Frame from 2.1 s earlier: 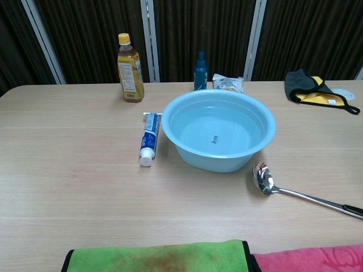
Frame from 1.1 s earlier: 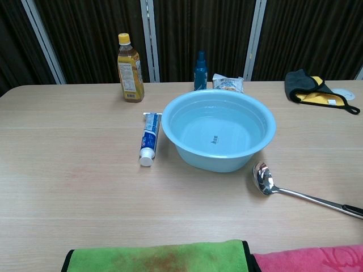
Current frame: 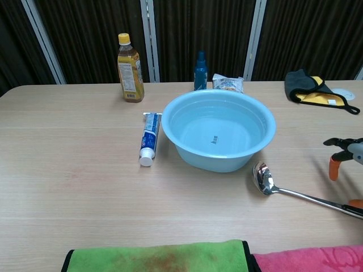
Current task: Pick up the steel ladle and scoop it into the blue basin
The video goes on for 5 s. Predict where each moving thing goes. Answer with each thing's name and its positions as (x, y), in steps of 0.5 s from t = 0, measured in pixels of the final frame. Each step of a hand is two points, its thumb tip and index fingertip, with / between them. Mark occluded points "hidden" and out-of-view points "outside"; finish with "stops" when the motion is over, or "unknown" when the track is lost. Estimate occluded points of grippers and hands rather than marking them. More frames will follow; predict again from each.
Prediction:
steel ladle: (303, 196) (303, 196) (303, 196) (303, 196) (304, 196) (305, 203) (315, 215) (321, 209) (329, 201) (342, 196) (344, 181)
robot hand: (350, 203)/(333, 178) (347, 209)/(330, 185) (342, 214)/(325, 191) (338, 214)/(321, 193) (338, 213)/(326, 198) (335, 209)/(329, 202) (337, 208)/(332, 202) (350, 197)/(347, 191) (362, 184)/(362, 177) outside outside

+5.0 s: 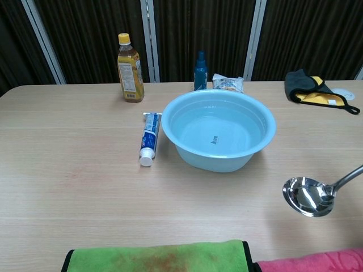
steel ladle: (344, 181) (323, 153) (293, 128) (265, 110) (243, 106) (235, 105) (238, 103) (244, 113) (250, 116) (258, 122) (257, 132)
robot hand: outside outside (341, 94)/(336, 91) (308, 80)/(303, 76) (277, 80)/(272, 77) (263, 83)/(259, 79) (263, 82)/(259, 79) (270, 94)/(266, 91) (277, 98)/(273, 95) (288, 106)/(285, 103) (287, 117)/(283, 112)

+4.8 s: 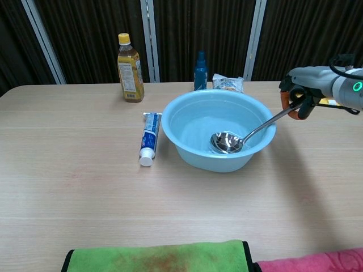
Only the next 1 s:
steel ladle: (259, 129) (254, 136) (254, 126)
robot hand: (289, 113)/(286, 109) (284, 121)/(280, 117) (285, 111)/(281, 107)

